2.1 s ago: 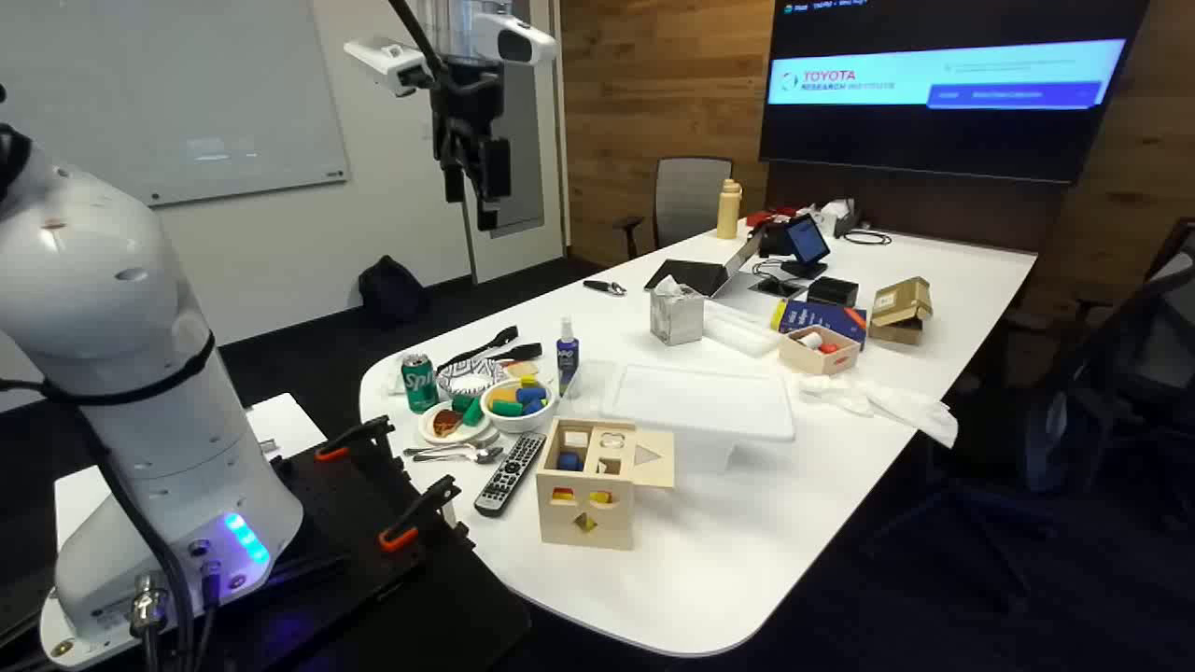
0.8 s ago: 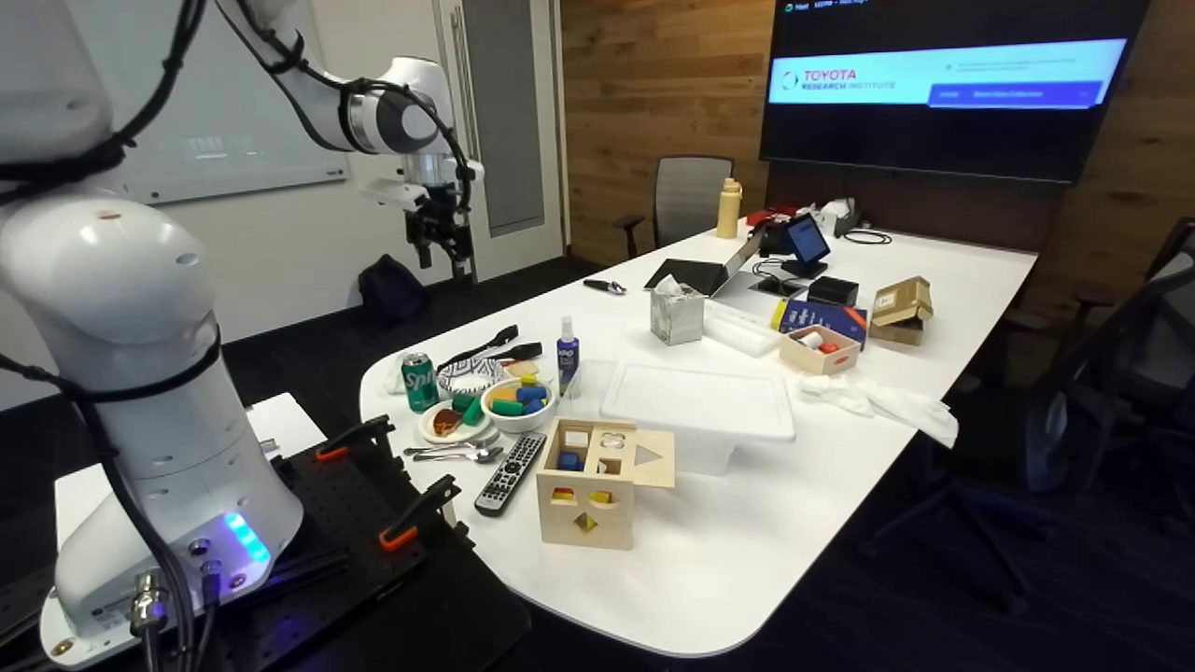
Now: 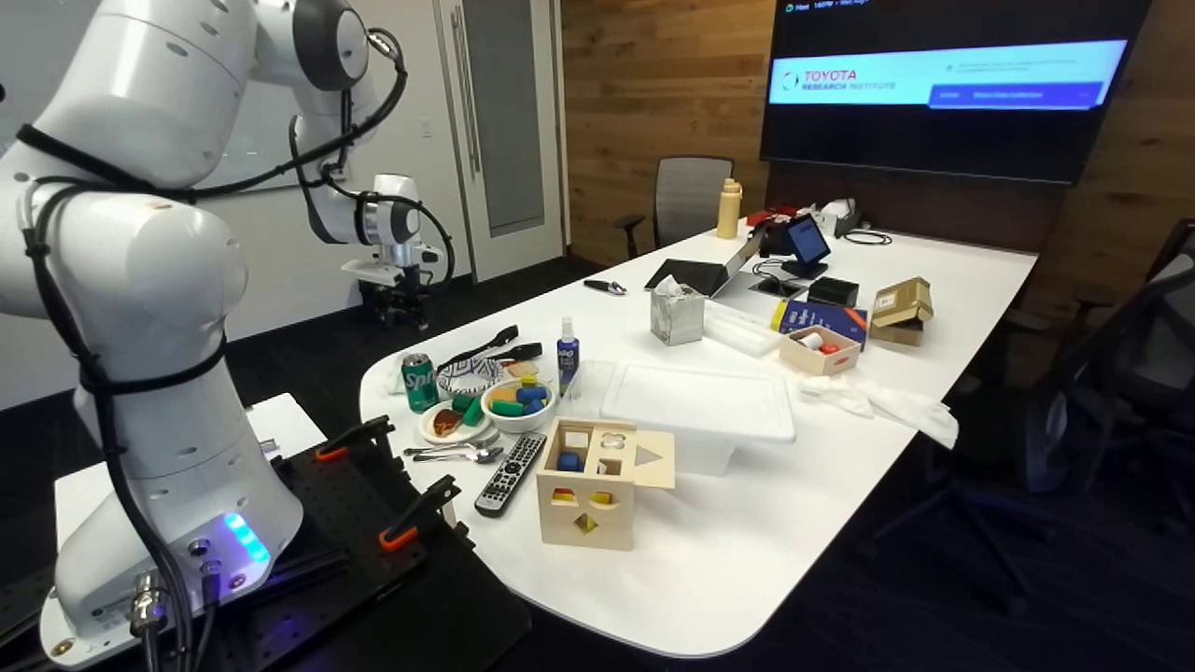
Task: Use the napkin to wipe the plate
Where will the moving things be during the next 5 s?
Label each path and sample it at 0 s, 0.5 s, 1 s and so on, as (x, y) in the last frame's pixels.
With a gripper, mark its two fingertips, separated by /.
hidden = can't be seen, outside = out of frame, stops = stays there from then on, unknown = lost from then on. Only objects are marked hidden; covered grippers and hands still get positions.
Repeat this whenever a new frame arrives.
white napkin: (405, 375) (405, 375) (403, 373) (402, 370) (413, 349) (460, 333) (461, 340) (475, 365) (482, 374) (470, 375) (468, 373)
gripper: (421, 339)/(392, 331) (422, 366)/(393, 361) (419, 372)/(403, 370) (407, 366)/(407, 366) (430, 337)/(430, 337) (469, 323)/(468, 323) (467, 329)/(467, 329) (484, 356)/(484, 356) (493, 367)/(493, 367) (475, 367)/(475, 367) (473, 365)/(473, 365)

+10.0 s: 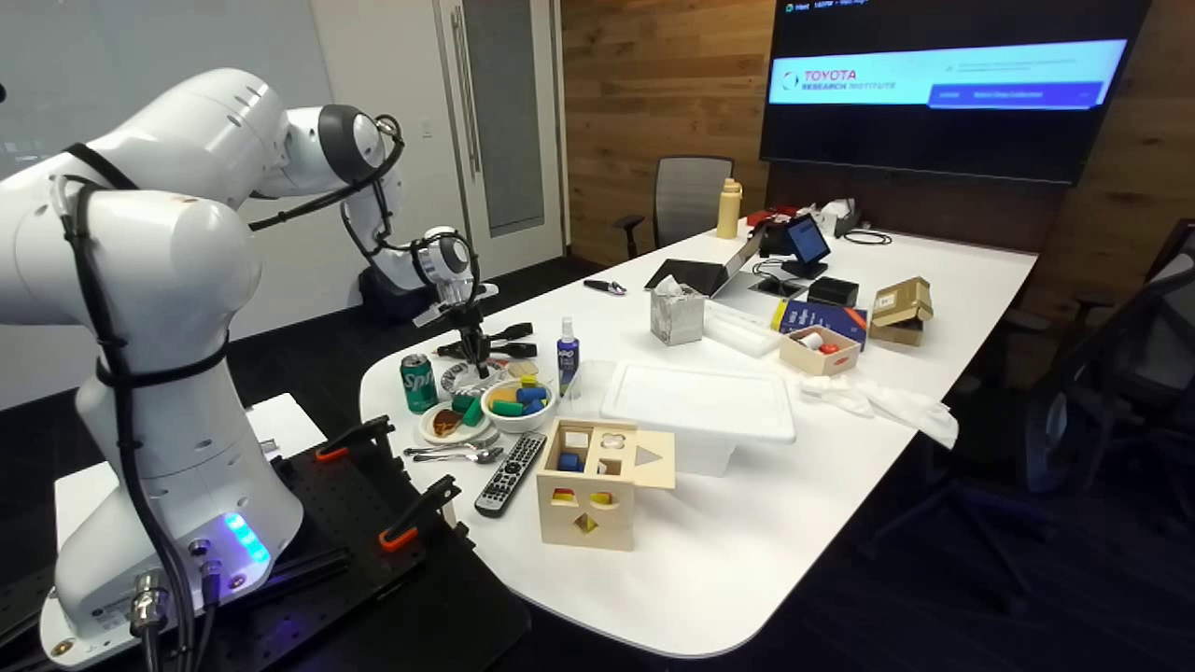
white napkin: (474, 377) (478, 374) (476, 370) (476, 369) (469, 357) (455, 337) (425, 331) (411, 354) (413, 370) stops
gripper: (485, 377)/(484, 377) (488, 364)/(488, 364) (483, 361)/(483, 361) (480, 368)/(480, 368) (479, 350)/(479, 350) (461, 324)/(461, 324) (425, 319)/(425, 319) (421, 345)/(420, 344) (428, 354)/(408, 352) (452, 327)/(419, 329) (458, 312)/(432, 313)

